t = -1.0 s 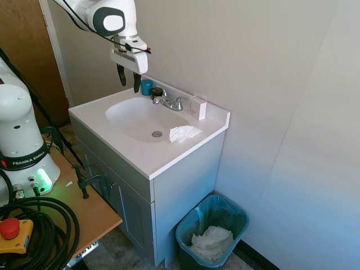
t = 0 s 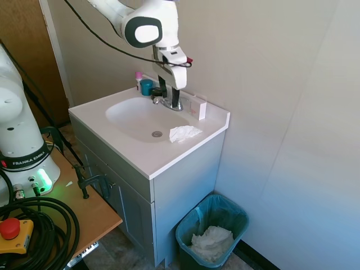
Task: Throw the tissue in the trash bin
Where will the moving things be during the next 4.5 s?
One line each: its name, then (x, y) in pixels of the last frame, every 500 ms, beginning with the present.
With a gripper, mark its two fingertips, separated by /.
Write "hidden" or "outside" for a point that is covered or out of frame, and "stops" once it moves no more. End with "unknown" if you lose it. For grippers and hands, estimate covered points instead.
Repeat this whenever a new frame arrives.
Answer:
crumpled white tissue: (184, 133) (184, 133) (184, 133) (184, 133) (184, 133) (196, 132) (209, 131) (222, 130) (226, 152) (216, 202)
robot gripper with black fingers: (165, 97)/(174, 107) (169, 107)/(179, 118) (174, 117)/(184, 129) (178, 127)/(189, 139) (179, 127)/(186, 136) (191, 127)/(196, 134) (205, 127)/(209, 131) (219, 127)/(221, 129) (223, 150)/(225, 151) (224, 157)/(226, 161)

